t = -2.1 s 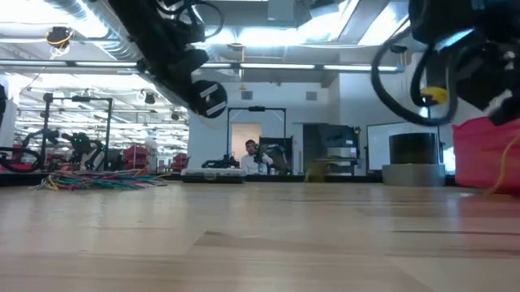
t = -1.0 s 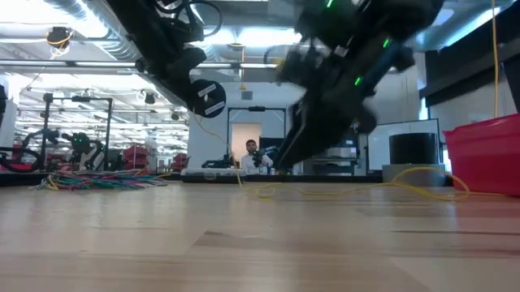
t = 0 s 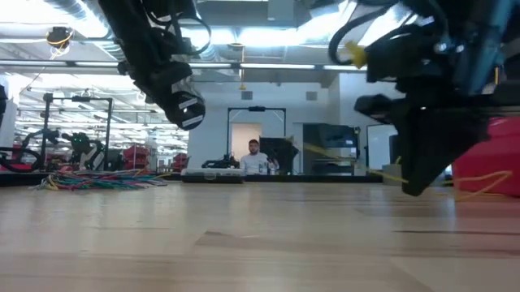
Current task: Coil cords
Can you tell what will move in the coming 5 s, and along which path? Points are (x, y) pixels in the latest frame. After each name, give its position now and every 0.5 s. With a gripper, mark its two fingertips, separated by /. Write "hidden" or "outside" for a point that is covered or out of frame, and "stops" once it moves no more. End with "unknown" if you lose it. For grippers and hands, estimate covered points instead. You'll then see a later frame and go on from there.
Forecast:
black spool with white labels: (185, 109) (194, 104) (237, 58) (249, 55) (250, 54) (256, 40) (247, 50) (243, 78) (251, 98) (262, 93) (262, 89)
yellow cord: (392, 177) (390, 183) (402, 187) (400, 187) (400, 187) (399, 186) (403, 185) (407, 184) stops
robot's left gripper: (172, 112)/(172, 112) (181, 106)/(181, 106) (226, 68)/(226, 68) (238, 66)/(238, 66) (239, 64)/(239, 64) (246, 53)/(246, 53) (237, 55)/(237, 55) (221, 89)/(221, 89) (236, 108)/(236, 108) (254, 99)/(254, 99) (257, 97)/(257, 97)
robot's right gripper: (418, 196)/(416, 196) (445, 154)/(420, 150) (285, 68)/(287, 68) (250, 74)/(253, 74) (255, 105)/(258, 102) (253, 100)/(253, 100) (270, 125)/(270, 125) (282, 113)/(282, 113) (268, 78)/(268, 78) (253, 70)/(253, 70) (248, 73)/(249, 76)

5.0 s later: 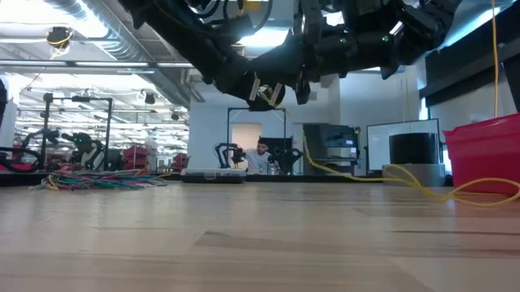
black spool with white labels: (262, 89) (268, 79) (259, 76) (247, 78) (240, 75) (239, 74) (240, 73) (243, 70) (239, 80) (250, 78) (258, 67)
yellow cord: (408, 181) (401, 182) (403, 183) (399, 184) (390, 185) (389, 185) (392, 185) (371, 172) (361, 155) (355, 163) (351, 175)
robot's left gripper: (257, 97)/(257, 97) (261, 91)/(261, 91) (255, 84)/(255, 84) (236, 88)/(236, 88) (230, 90)/(230, 90) (232, 88)/(232, 88) (232, 88)/(232, 88) (238, 85)/(238, 85) (229, 97)/(229, 97) (246, 97)/(246, 97) (255, 89)/(255, 89)
robot's right gripper: (248, 73)/(249, 76) (250, 78)/(252, 88) (251, 61)/(252, 69) (353, 133)/(348, 128) (305, 142)/(303, 139) (301, 171)/(298, 168) (309, 172)/(308, 172) (327, 123)/(327, 123) (326, 81)/(327, 81) (281, 61)/(281, 61) (241, 84)/(241, 84)

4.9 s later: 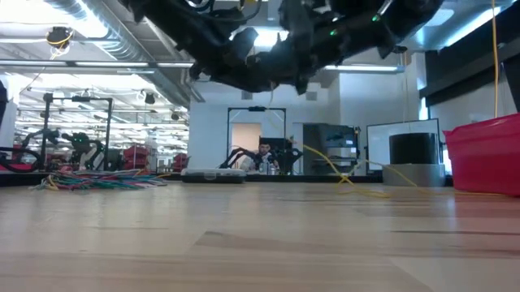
black spool with white labels: (257, 72) (262, 47) (239, 67) (232, 76) (232, 76) (232, 76) (233, 76) (232, 77) (237, 83) (245, 93) (262, 88)
yellow cord: (351, 173) (353, 183) (354, 185) (355, 182) (345, 182) (344, 190) (343, 180) (343, 174) (343, 171) (341, 171) (342, 176)
robot's left gripper: (254, 90)/(254, 90) (257, 64)/(257, 64) (230, 86)/(230, 86) (224, 94)/(224, 94) (224, 93)/(224, 93) (224, 93)/(224, 93) (224, 93)/(224, 93) (224, 93)/(224, 93) (223, 96)/(223, 96) (233, 113)/(233, 113) (257, 108)/(257, 108)
robot's right gripper: (245, 78)/(245, 78) (268, 124)/(268, 124) (288, 113)/(288, 113) (319, 98)/(317, 100) (302, 174)/(301, 171) (295, 194)/(295, 194) (290, 177)/(289, 175) (298, 194)/(298, 193) (317, 113)/(317, 112) (290, 66)/(290, 66) (267, 68)/(267, 69)

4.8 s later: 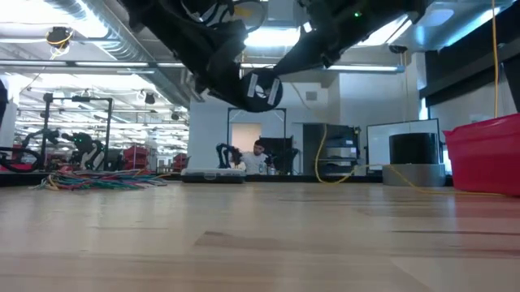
black spool with white labels: (260, 90) (266, 86) (271, 57) (255, 48) (256, 61) (269, 78) (274, 77) (277, 67) (277, 61) (274, 57) (273, 57)
yellow cord: (343, 176) (341, 176) (338, 160) (348, 162) (351, 154) (347, 167) (342, 176) (344, 177) (346, 173) (343, 167) (344, 166)
robot's left gripper: (252, 109)/(252, 109) (262, 105)/(262, 105) (270, 78)/(270, 78) (250, 69)/(250, 69) (249, 82)/(249, 82) (263, 105)/(263, 105) (271, 102)/(271, 102) (282, 79)/(282, 79) (272, 72)/(272, 72) (269, 78)/(269, 78) (269, 79)/(269, 79)
robot's right gripper: (275, 74)/(275, 74) (257, 81)/(257, 82) (265, 121)/(265, 121) (303, 138)/(303, 138) (318, 93)/(318, 93) (280, 65)/(280, 65) (256, 74)/(257, 74) (259, 87)/(259, 88) (294, 122)/(295, 121) (342, 98)/(341, 96) (337, 133)/(333, 125)

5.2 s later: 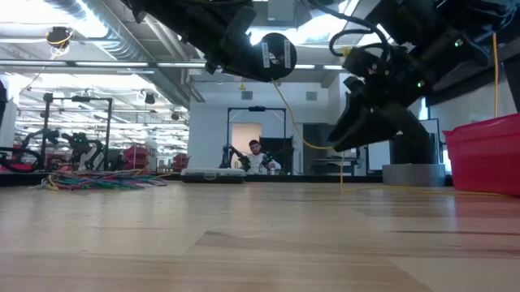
black spool with white labels: (273, 57) (273, 57) (265, 76) (270, 83) (275, 88) (275, 89) (276, 82) (272, 74) (269, 66) stops
yellow cord: (343, 166) (352, 163) (363, 144) (362, 150) (362, 151) (363, 141) (358, 151) (358, 150) (359, 149) (359, 151) (363, 138)
robot's left gripper: (269, 79)/(269, 79) (269, 79)/(269, 79) (260, 96)/(260, 96) (274, 99)/(274, 99) (273, 104)/(273, 104) (272, 109)/(272, 109) (280, 96)/(280, 96) (268, 79)/(268, 79) (263, 84)/(263, 84) stops
robot's right gripper: (336, 150)/(330, 141) (333, 149)/(332, 148) (322, 81)/(323, 81) (301, 70)/(301, 70) (325, 92)/(326, 92) (282, 79)/(282, 79) (266, 94)/(266, 94) (295, 100)/(295, 100) (328, 95)/(325, 97) (352, 157)/(347, 153) (349, 148)/(349, 147)

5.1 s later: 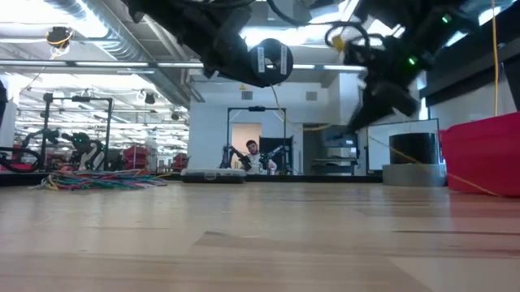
black spool with white labels: (269, 62) (269, 78) (269, 94) (269, 110) (272, 109) (275, 108) (269, 114) (257, 124) (253, 123) stops
yellow cord: (364, 135) (334, 134) (305, 133) (275, 132) (273, 133) (271, 134) (284, 144) (281, 174) (291, 186) (294, 187) (297, 179)
robot's left gripper: (264, 84)/(264, 84) (261, 93)/(261, 93) (262, 124)/(262, 124) (265, 129)/(265, 129) (269, 129)/(269, 129) (272, 126)/(272, 126) (268, 134)/(268, 134) (248, 145)/(248, 145) (240, 140)/(240, 140) stops
robot's right gripper: (348, 135)/(348, 135) (323, 86)/(323, 85) (303, 61)/(304, 61) (276, 77)/(277, 77) (296, 72)/(296, 72) (272, 66)/(273, 66) (284, 78)/(284, 78) (331, 103)/(333, 98) (323, 145)/(321, 143) (320, 192)/(318, 190) (328, 195)/(328, 195)

